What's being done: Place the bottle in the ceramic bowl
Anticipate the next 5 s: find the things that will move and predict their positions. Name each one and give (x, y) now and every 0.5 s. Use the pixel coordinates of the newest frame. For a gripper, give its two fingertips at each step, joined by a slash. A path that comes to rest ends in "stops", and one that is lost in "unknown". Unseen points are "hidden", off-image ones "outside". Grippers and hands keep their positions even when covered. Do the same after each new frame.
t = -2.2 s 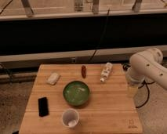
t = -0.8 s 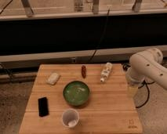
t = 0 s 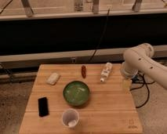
robot's right gripper: (124, 89)/(119, 72) (121, 86)/(116, 69) (120, 84)/(114, 68) (119, 83)/(113, 67) (119, 82)/(112, 67) (119, 81)/(111, 67) (118, 80)/(110, 67) (118, 80)/(109, 67) (117, 79)/(108, 67) (116, 79)/(106, 68) (115, 80)/(106, 69)

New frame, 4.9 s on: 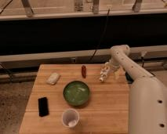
small white-labeled plastic bottle: (106, 72) (109, 79) (110, 78) (109, 78) (108, 77) (106, 77) (103, 76) (100, 76) (98, 76) (95, 79) (90, 82)
robot's right gripper: (115, 80)/(106, 69) (115, 81)/(106, 70) (115, 82)/(106, 71) (114, 81)/(107, 73) (110, 78)/(108, 76) (109, 76)/(108, 75) (107, 75)/(106, 75) (105, 75)/(104, 74) (102, 75)/(101, 75) (98, 77)/(97, 77) (92, 80)/(91, 79)

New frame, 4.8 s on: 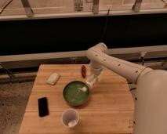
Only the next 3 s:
small white-labeled plastic bottle: (92, 81) (86, 84) (82, 87) (81, 87) (81, 88) (80, 89) (80, 89)
robot's right gripper: (95, 79)/(95, 78) (88, 82)/(87, 81) (85, 83)/(84, 82) (84, 83)/(84, 83) (84, 84)/(83, 83) (83, 85)/(82, 84) (86, 87)/(78, 83)

